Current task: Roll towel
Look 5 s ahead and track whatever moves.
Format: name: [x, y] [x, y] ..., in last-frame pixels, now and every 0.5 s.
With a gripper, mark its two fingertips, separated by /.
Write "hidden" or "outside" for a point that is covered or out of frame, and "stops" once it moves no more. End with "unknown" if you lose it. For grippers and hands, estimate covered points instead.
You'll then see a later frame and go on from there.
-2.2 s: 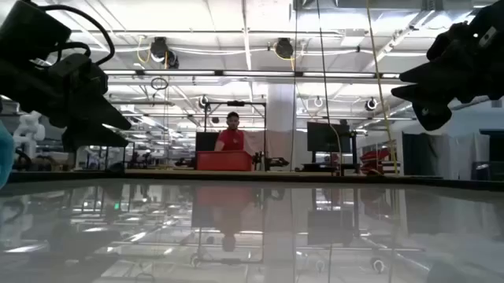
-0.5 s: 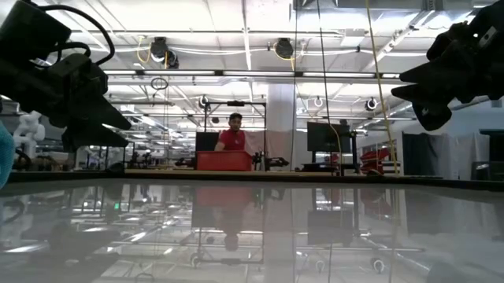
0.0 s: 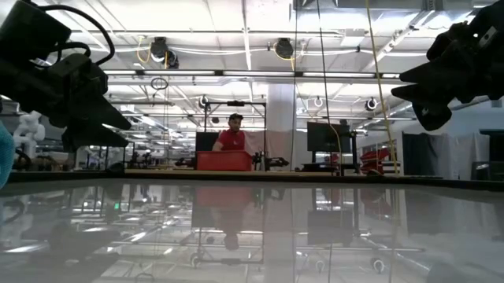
robot's right gripper: [399, 80]/[391, 92] [399, 80]/[391, 92] [395, 79]/[388, 91] [394, 79]/[389, 92] [406, 13]/[394, 33] outside outside outside outside outside outside

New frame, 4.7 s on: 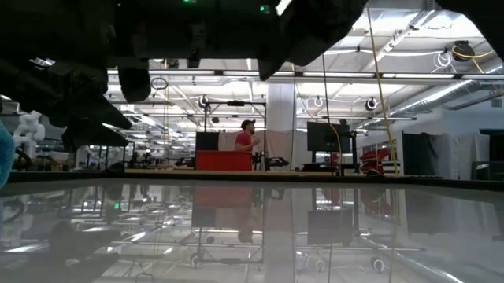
blue towel: [4, 155] [4, 155] [4, 155] [4, 155] [4, 155] hidden hidden [28, 120] [120, 137] [235, 159] [271, 139]
robot's left gripper: [128, 144]/[130, 127] [128, 144]/[130, 127] [128, 144]/[130, 127] [128, 144]/[130, 127] [128, 144]/[130, 126] [128, 144]/[130, 127] [128, 144]/[130, 127] [128, 144]/[130, 127] [128, 144]/[130, 127] [129, 142]/[133, 121] [141, 120]/[148, 105]
robot's right gripper: outside outside outside/[4, 117] outside outside/[13, 127] outside outside outside [168, 65]/[168, 65] [266, 85]/[266, 85] [305, 41]/[305, 41]

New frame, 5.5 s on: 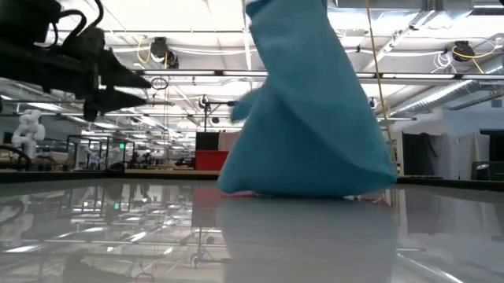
blue towel: [307, 119] [318, 116] [323, 114] [352, 111] [390, 113] [414, 118] [414, 117] [415, 116] [413, 117] [409, 115] [426, 128]
robot's left gripper: [149, 99]/[152, 83] [154, 92]/[145, 68] [213, 88]/[205, 67] [302, 93]/[306, 76] [320, 75]/[320, 74] [279, 81]/[279, 81] [283, 62]/[281, 52] stops

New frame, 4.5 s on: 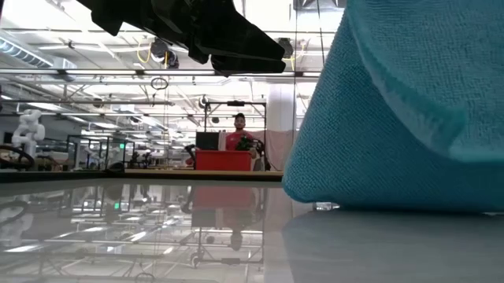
blue towel: [409, 115] [426, 128] [442, 141] [446, 154] [446, 157] [447, 157] [435, 143] [310, 155] [261, 158] [253, 154] [252, 152]
robot's left gripper: [283, 64]/[281, 51] [283, 64]/[281, 51] [284, 65]/[282, 52] [302, 63]/[302, 49] [397, 81]/[405, 63] [458, 104]/[470, 89] [383, 123]/[383, 123] [231, 45]/[231, 45] [194, 69]/[194, 69] [186, 59]/[186, 59] [183, 55]/[183, 55]
robot's right gripper: outside outside outside outside outside outside outside outside [407, 54]/[373, 48] [253, 120]/[253, 113] [236, 181]/[237, 175]

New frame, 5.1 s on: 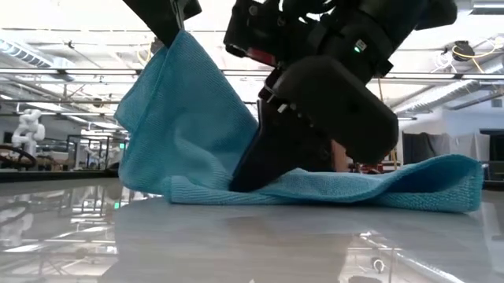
blue towel: [252, 152] [264, 145] [280, 99] [295, 122] [322, 158] [303, 180] [311, 186] [323, 191] [323, 191] [331, 186] [350, 175]
robot's left gripper: [182, 55]/[182, 55] [155, 55]/[155, 55] outside outside [243, 95]/[243, 95] [251, 121]/[251, 121] [243, 117]/[244, 123] [223, 99]/[211, 92] [217, 154]/[193, 160] [219, 194]/[191, 203] [292, 140]/[291, 140]
robot's right gripper: [238, 180]/[238, 177] [268, 71]/[268, 71] outside outside [394, 109]/[391, 105] [422, 155]/[410, 151] [452, 130]/[430, 132] [426, 67]/[398, 79] [323, 85]/[308, 90] [306, 73]/[296, 82] [342, 66]/[323, 71]

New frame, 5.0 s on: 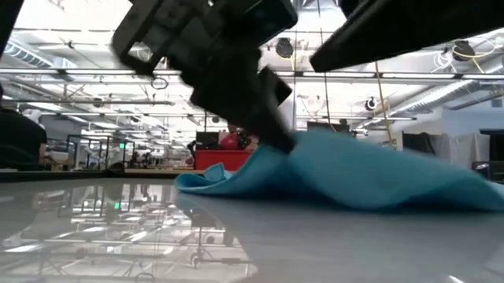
blue towel: [350, 175] [339, 173] [335, 189] [370, 197] [386, 176] [386, 175] [354, 193] hidden [264, 28] [263, 45] [261, 75]
robot's left gripper: [292, 140]/[291, 140] [321, 119]/[320, 118] [300, 167]/[300, 166] [205, 132]/[189, 135] [244, 128]/[224, 133] [250, 173]/[231, 179] [208, 145]/[208, 144] outside outside outside [153, 9]/[153, 9]
robot's right gripper: [342, 66]/[323, 71] [380, 203]/[366, 184] [371, 223]/[370, 220] outside outside outside outside outside outside outside outside

